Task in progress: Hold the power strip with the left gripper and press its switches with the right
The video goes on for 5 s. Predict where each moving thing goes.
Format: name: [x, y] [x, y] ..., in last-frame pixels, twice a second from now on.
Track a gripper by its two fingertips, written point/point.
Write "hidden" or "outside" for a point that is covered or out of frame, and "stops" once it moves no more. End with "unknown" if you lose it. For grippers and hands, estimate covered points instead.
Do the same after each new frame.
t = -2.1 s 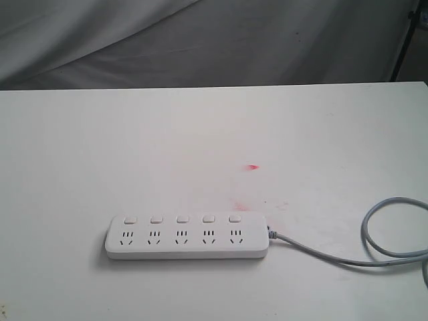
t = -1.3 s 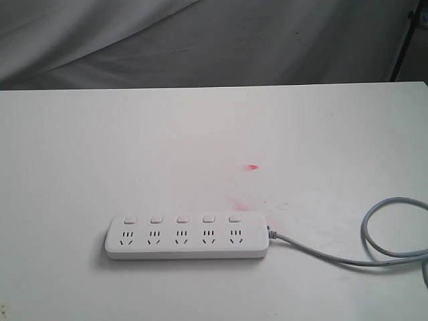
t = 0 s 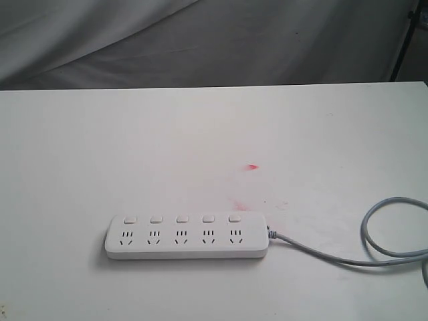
robot's left gripper: outside outside outside outside [64, 142]/[64, 142] [67, 186]/[67, 186] [70, 182]/[70, 182] [75, 183]/[69, 240] [84, 190]/[86, 237] [90, 186]/[93, 232] [119, 193]/[117, 243]

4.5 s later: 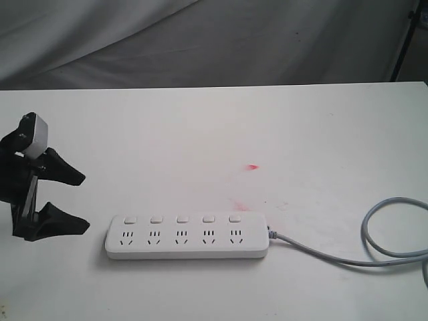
robot's left gripper: [90, 186]/[93, 232] [119, 193]/[117, 243] [126, 199]/[125, 251] [127, 216]/[126, 267] [128, 219]/[128, 255] stops

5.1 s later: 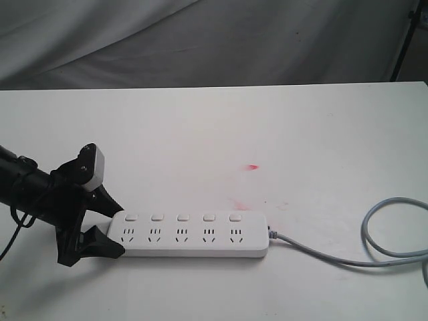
robot's right gripper: outside outside [254, 84]/[254, 84] [219, 137]/[223, 127] [185, 178]/[194, 139] [156, 177]/[170, 138] [137, 178]/[149, 141] [117, 212]/[126, 173] [115, 213]/[124, 173] [119, 218]/[127, 179] [121, 211]/[131, 173]

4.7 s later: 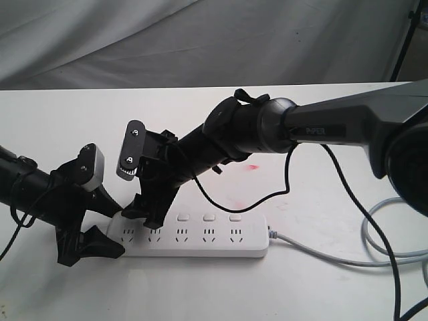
robot's right gripper: [119, 216]/[128, 177] [121, 213]/[130, 175] [120, 213]/[130, 174] [121, 217]/[130, 179] [123, 220]/[129, 180] [123, 221]/[129, 181] [123, 221]/[128, 181] [115, 212]/[121, 169] [119, 214]/[124, 172] [135, 212]/[139, 171] [143, 208]/[148, 169]

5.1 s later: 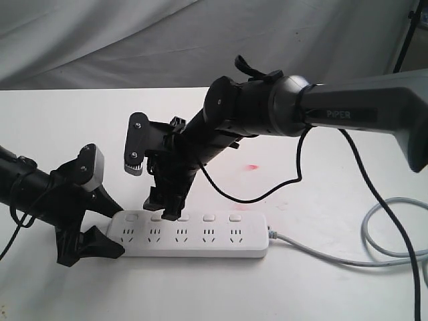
robot's right gripper: [143, 209]/[148, 170] [144, 217]/[149, 178] [146, 224]/[151, 184] [145, 221]/[150, 182] [144, 217]/[150, 178] [148, 214]/[153, 175] [144, 211]/[151, 173] [147, 218]/[153, 180] [153, 220]/[157, 181] [153, 223]/[156, 184] [149, 220]/[152, 180]

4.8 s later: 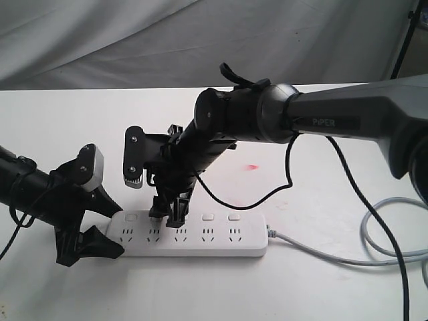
robot's right gripper: [152, 224]/[154, 184] [136, 215]/[141, 173] [164, 206]/[170, 165] [169, 211]/[178, 172] [170, 214]/[178, 175] [172, 217]/[180, 178] [172, 216]/[181, 177] [174, 218]/[182, 180] [175, 219]/[182, 180] [167, 209]/[174, 168] [189, 206]/[195, 168]

